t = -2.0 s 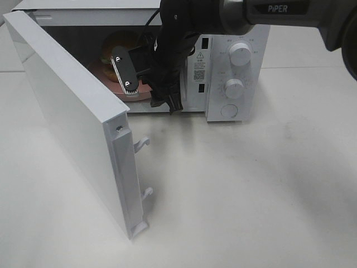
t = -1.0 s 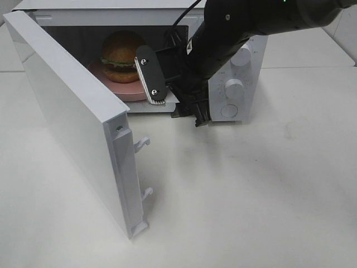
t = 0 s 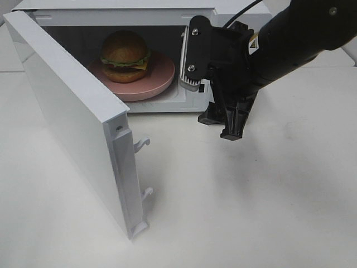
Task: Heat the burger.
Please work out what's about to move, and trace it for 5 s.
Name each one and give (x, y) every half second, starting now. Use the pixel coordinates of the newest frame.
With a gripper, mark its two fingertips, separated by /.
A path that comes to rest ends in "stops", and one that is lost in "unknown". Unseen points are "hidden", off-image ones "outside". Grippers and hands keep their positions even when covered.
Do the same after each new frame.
right gripper: (200, 119)/(204, 94) (221, 133)/(229, 108) (264, 154)/(274, 132) (323, 180)/(333, 161) outside outside outside outside outside outside outside

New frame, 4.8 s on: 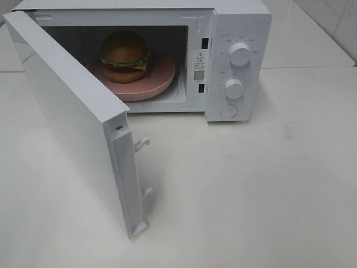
white microwave door: (76, 115) (76, 115) (76, 115) (76, 115) (76, 115) (76, 115) (76, 115) (76, 115) (76, 115) (85, 110) (100, 100)
left gripper: outside outside outside outside outside outside outside outside (8, 91)/(31, 91) (16, 79)/(41, 78) (34, 69)/(60, 68)

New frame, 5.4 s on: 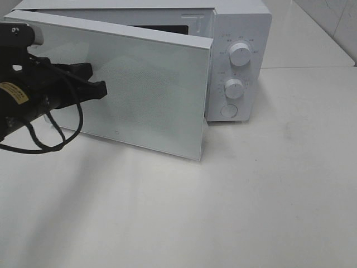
white microwave door: (115, 86) (118, 75) (118, 70) stops
left gripper: (62, 68)/(90, 68) (100, 60)/(130, 61) (132, 57)/(162, 58) (149, 58)/(179, 59) (147, 65)/(176, 68) (138, 74)/(168, 81) (131, 81)/(160, 85) (68, 80)/(96, 81) outside outside outside

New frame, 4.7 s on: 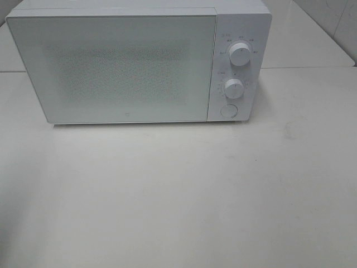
right gripper: outside outside outside outside outside outside (350, 64)/(356, 59) (328, 59)/(349, 51) (313, 66)/(347, 62) (297, 83)/(340, 82) (273, 99)/(322, 96)

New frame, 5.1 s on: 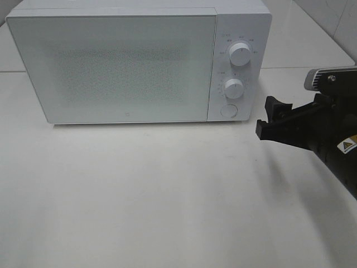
right gripper: (269, 102)/(318, 99) (245, 102)/(292, 101) (228, 96)/(269, 96) (222, 93)/(263, 93) (217, 89)/(256, 89) (214, 87)/(253, 87) (224, 86)/(245, 87) (224, 84)/(244, 89) (229, 81)/(240, 94) (233, 79)/(235, 96) (235, 79)/(232, 97)

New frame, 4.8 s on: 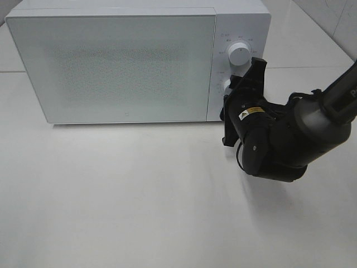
right gripper: (235, 79)/(232, 97) (235, 79)/(232, 97) (235, 79)/(232, 97) (230, 81)/(228, 103) (232, 79)/(232, 112) (219, 100)/(226, 110) (201, 127)/(216, 106) (200, 179)/(211, 156) (239, 193)/(254, 168) (309, 211)/(345, 175) outside

